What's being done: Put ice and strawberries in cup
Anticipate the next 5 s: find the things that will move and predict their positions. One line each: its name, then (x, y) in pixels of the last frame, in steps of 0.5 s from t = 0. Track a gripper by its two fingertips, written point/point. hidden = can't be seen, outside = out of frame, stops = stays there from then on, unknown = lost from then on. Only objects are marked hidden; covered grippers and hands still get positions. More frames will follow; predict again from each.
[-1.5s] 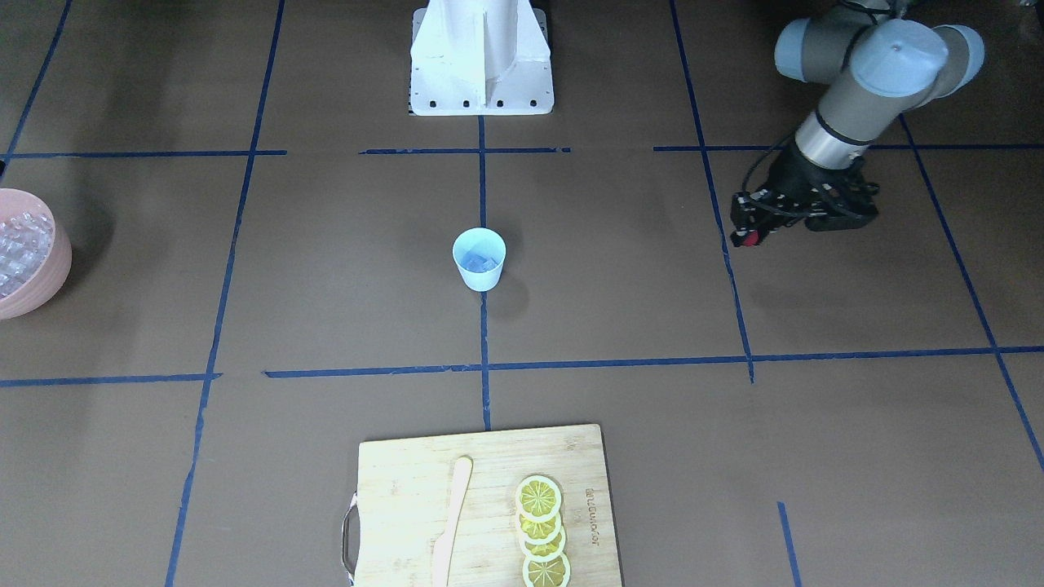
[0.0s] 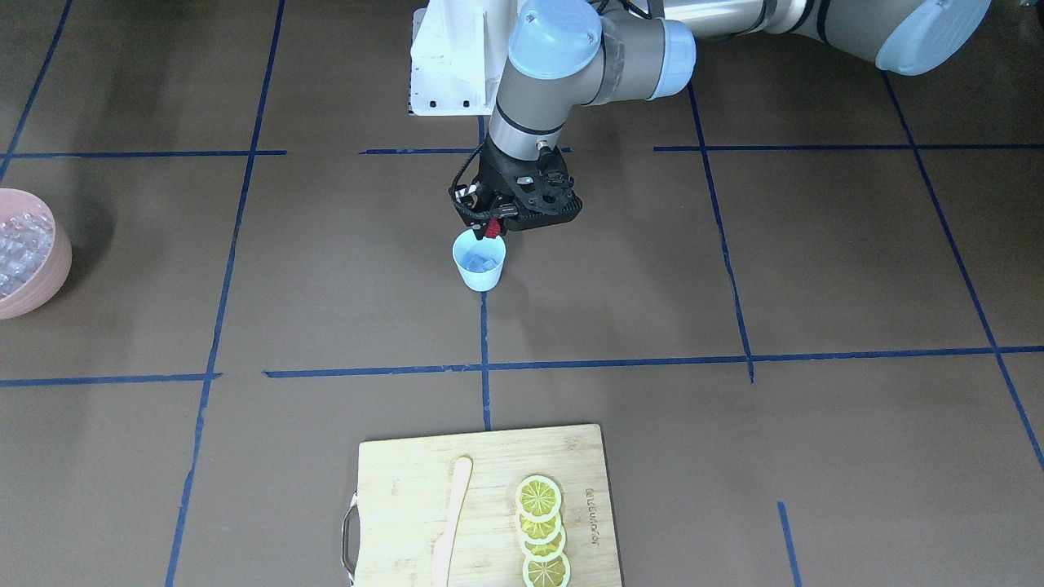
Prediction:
red strawberry: (493, 230) (487, 244) (482, 258) (478, 269) stops
robot's left gripper: (495, 233)/(476, 236) (505, 238)/(465, 244) (574, 229)/(532, 232) (811, 220)/(762, 216) outside/(1019, 161) outside outside outside stops

